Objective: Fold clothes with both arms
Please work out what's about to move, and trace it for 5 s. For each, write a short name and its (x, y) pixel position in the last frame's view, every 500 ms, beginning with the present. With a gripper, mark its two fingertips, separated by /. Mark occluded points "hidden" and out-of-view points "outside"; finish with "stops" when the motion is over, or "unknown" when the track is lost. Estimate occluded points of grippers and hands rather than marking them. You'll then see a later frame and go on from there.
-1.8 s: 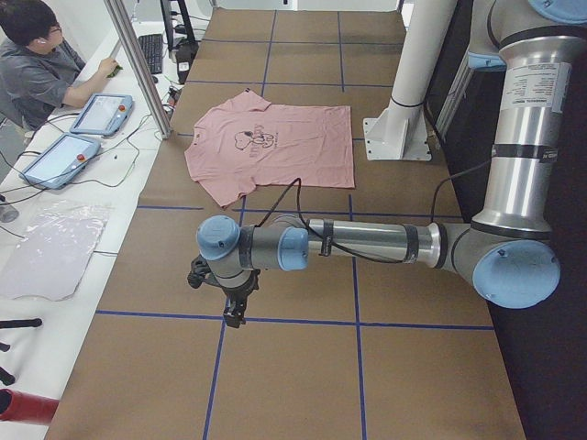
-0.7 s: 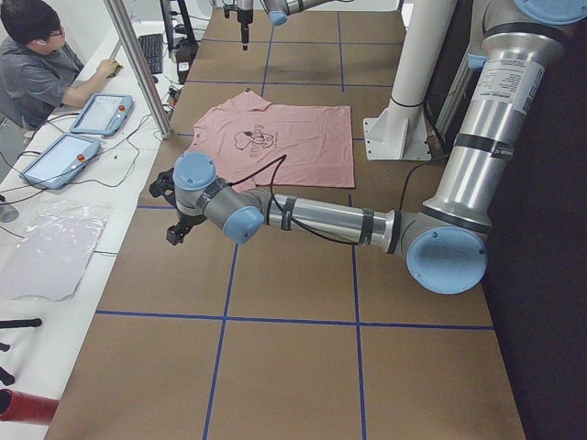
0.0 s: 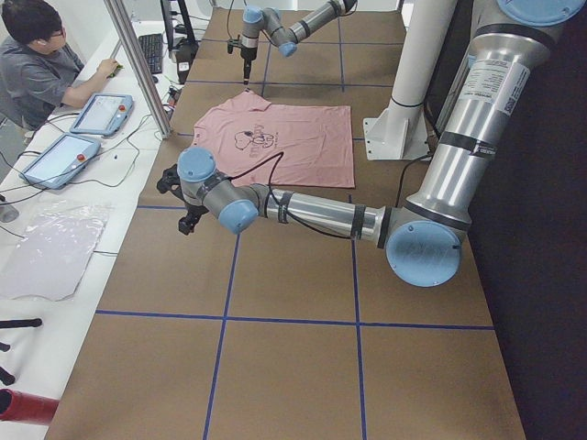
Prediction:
robot's left gripper: (191, 229)/(209, 207) (191, 229)/(209, 207) (192, 229)/(210, 207) (192, 230)/(210, 208) (193, 231)/(211, 209) (193, 230)/(211, 208) (192, 228)/(209, 206) (194, 213)/(206, 192) (210, 204)/(216, 185) (221, 207)/(226, 189) (222, 212)/(227, 196)
robot's right gripper: (247, 87)/(248, 78) (249, 94)/(249, 85) (247, 94)/(247, 91) (243, 92)/(243, 92) (238, 104)/(238, 104) (229, 113)/(229, 112) (228, 115)/(228, 112) (242, 115)/(244, 104) (247, 87)/(250, 76) (248, 76)/(250, 67) (248, 77)/(250, 67)

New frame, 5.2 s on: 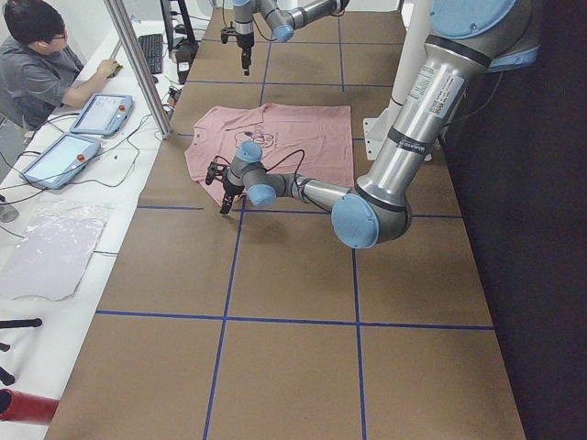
robot's left gripper: (222, 213)/(227, 197) (223, 207)/(225, 201) (224, 184)/(224, 184) (229, 154)/(229, 154) (227, 152)/(227, 148) (234, 148)/(234, 131) (254, 148)/(253, 129) (269, 157)/(270, 138) (272, 164)/(273, 145) stops
robot's right gripper: (249, 77)/(251, 67) (249, 78)/(251, 68) (250, 78)/(251, 69) (250, 79)/(252, 69) (250, 80)/(252, 70) (252, 82)/(254, 72) (278, 87)/(281, 78) (320, 98)/(323, 89) (343, 108)/(346, 98) (345, 111)/(348, 101) (347, 112)/(349, 102)

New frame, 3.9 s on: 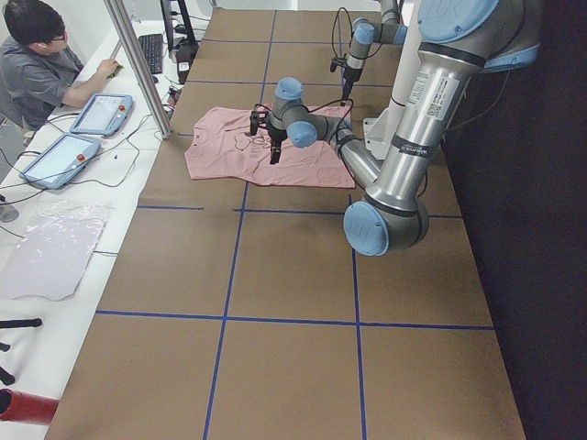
robot's left gripper: (272, 164)/(273, 145) (272, 164)/(273, 145) (272, 163)/(273, 144) (273, 161)/(274, 142) (273, 161)/(274, 142) (273, 161)/(274, 142) (291, 174)/(290, 155) (335, 183)/(329, 165) (350, 183)/(342, 167) (350, 187)/(343, 171) (350, 190)/(343, 174)
robot's right gripper: (342, 107)/(345, 98) (345, 111)/(347, 101) (346, 112)/(349, 102) (349, 112)/(351, 104) (351, 111)/(352, 107) (350, 109)/(350, 108) (346, 103)/(346, 103) stops

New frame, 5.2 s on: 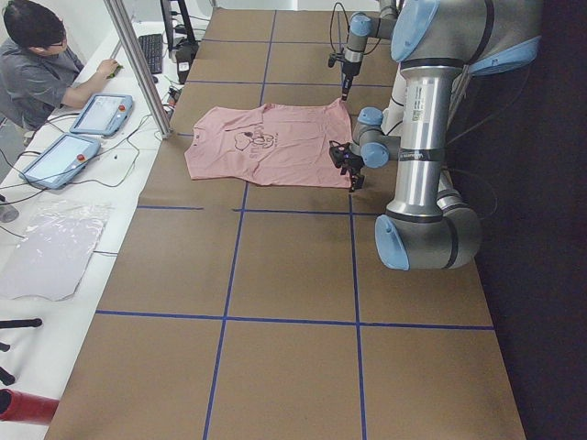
pink printed T-shirt: (272, 145) (272, 145) (272, 145) (275, 144) (283, 142) (291, 141) (294, 141) (282, 144) (273, 146) (266, 148) (260, 150)
robot's left gripper: (350, 191)/(343, 175) (350, 192)/(343, 177) (347, 185)/(345, 180) (347, 175)/(347, 175) (357, 158)/(357, 158) (377, 143)/(377, 143) (369, 142)/(369, 142) (323, 145)/(323, 145) (282, 155)/(282, 155) (245, 179)/(245, 179) (232, 190)/(232, 190)
robot's right gripper: (345, 102)/(345, 101) (345, 101)/(345, 101) (344, 100)/(344, 100) (344, 98)/(344, 98) (353, 89)/(353, 89) (372, 82)/(372, 82) (358, 82)/(358, 82) (315, 91)/(315, 91) (274, 88)/(274, 88) (251, 94)/(251, 93) (236, 95)/(236, 95)

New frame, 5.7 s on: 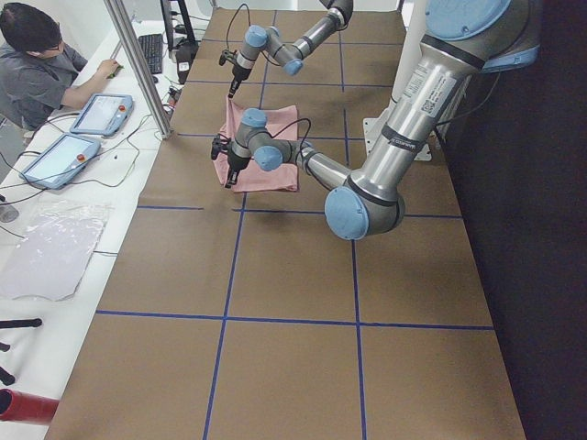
pink printed T-shirt: (259, 150) (259, 150) (259, 150) (259, 150) (259, 150) (259, 150) (261, 148) (265, 145) (270, 141) (281, 135) (293, 128)
robot's left gripper: (228, 187)/(228, 187) (227, 185)/(227, 185) (225, 186)/(227, 175) (227, 177)/(229, 159) (229, 171)/(231, 153) (229, 167)/(231, 149) (229, 168)/(231, 149) (230, 168)/(231, 150) (230, 167)/(231, 148) (234, 164)/(235, 145) (238, 162)/(239, 143)
robot's right gripper: (232, 99)/(232, 99) (235, 104)/(235, 104) (235, 104)/(239, 97) (260, 101)/(265, 93) (286, 110)/(290, 100) (292, 114)/(296, 104) (293, 114)/(295, 107) (294, 111)/(295, 111) (304, 102)/(304, 102) (339, 91)/(339, 91) (359, 92)/(359, 89)

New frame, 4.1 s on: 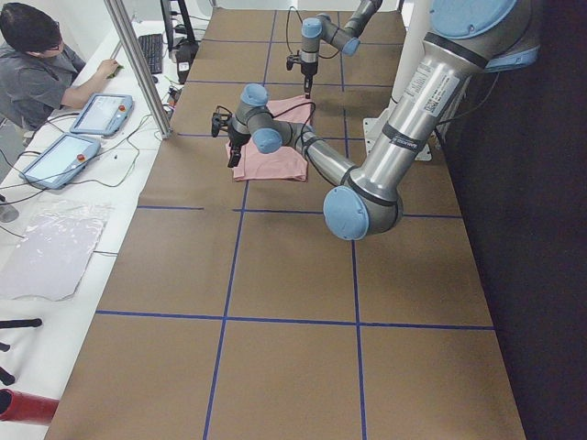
pink printed T-shirt: (271, 140) (283, 133) (295, 127) (307, 120) (307, 120) (307, 120) (307, 120) (307, 120) (306, 121) (302, 124) (298, 127)
robot's left gripper: (230, 167)/(232, 148) (235, 163)/(236, 145) (240, 162)/(241, 143) (285, 157)/(281, 139) (322, 159)/(314, 143) (323, 163)/(315, 149) (322, 164)/(315, 152) (321, 163)/(317, 156) (319, 160)/(319, 160) (312, 159)/(312, 159) (282, 163)/(282, 163)
robot's right gripper: (309, 100)/(309, 100) (344, 90)/(344, 90) (358, 92)/(358, 88) (332, 83)/(335, 75) (315, 78)/(319, 71) (313, 77)/(317, 70) stops

